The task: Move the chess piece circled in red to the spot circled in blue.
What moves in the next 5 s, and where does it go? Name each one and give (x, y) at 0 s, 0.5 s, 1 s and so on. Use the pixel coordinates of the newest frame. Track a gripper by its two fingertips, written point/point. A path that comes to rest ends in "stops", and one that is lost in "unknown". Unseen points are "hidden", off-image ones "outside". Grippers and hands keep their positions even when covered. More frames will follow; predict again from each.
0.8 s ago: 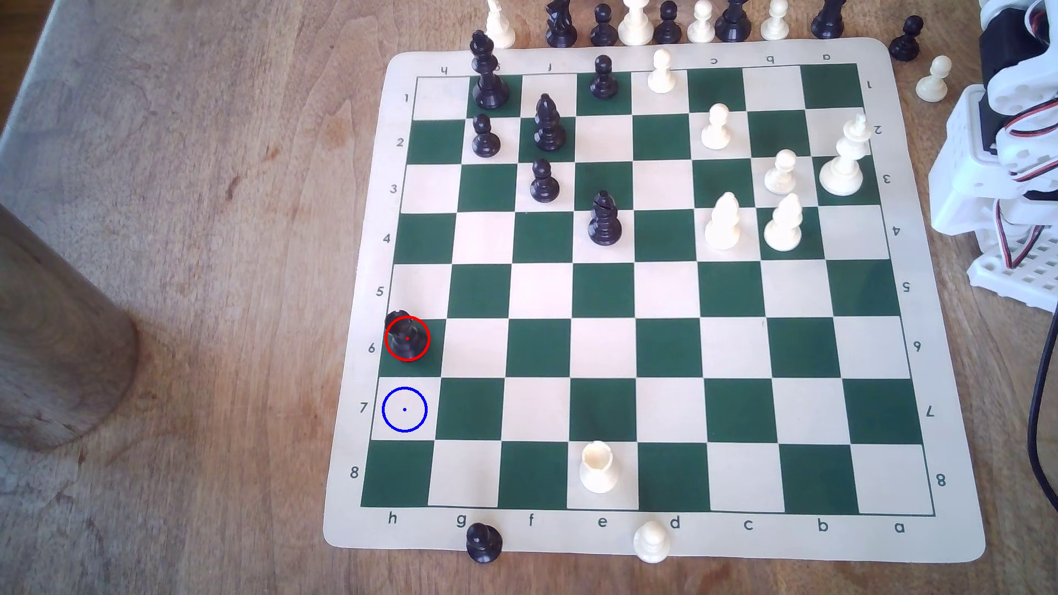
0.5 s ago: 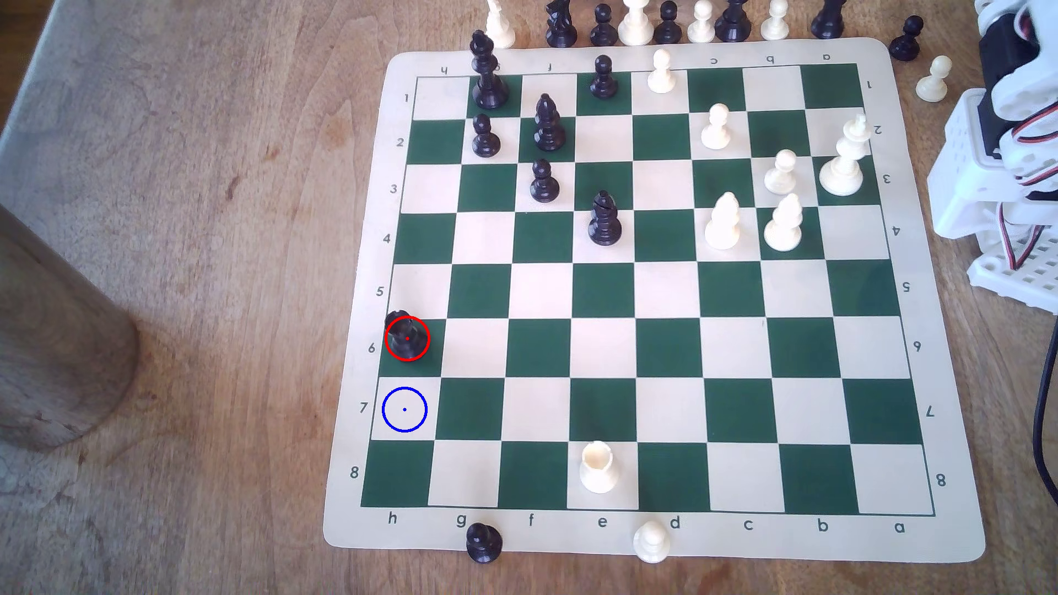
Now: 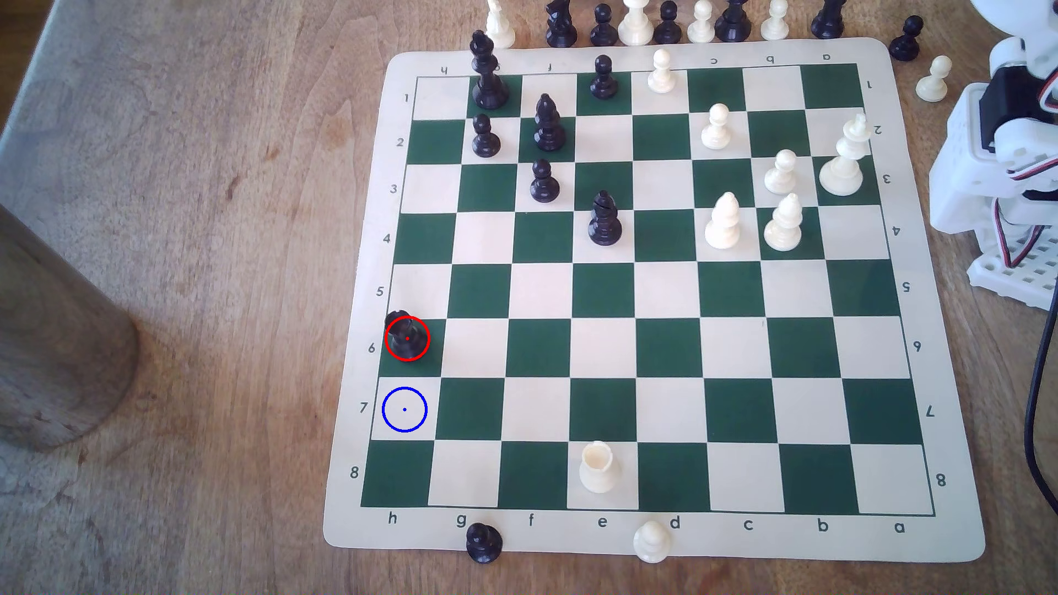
black chess piece: (405, 336) (405, 336) (405, 336) (405, 336) (405, 336) (405, 336) (405, 334) (404, 333) (398, 355) (392, 376) (393, 388)
gripper: outside (586, 92)/(586, 91) (492, 269)/(490, 254) (447, 304)/(446, 278) (431, 356)/(429, 328) (433, 338)/(432, 310) (416, 346)/(416, 312) (410, 347)/(410, 338) (403, 337)/(403, 328) (383, 394)/(382, 384) (402, 407)/(401, 397)

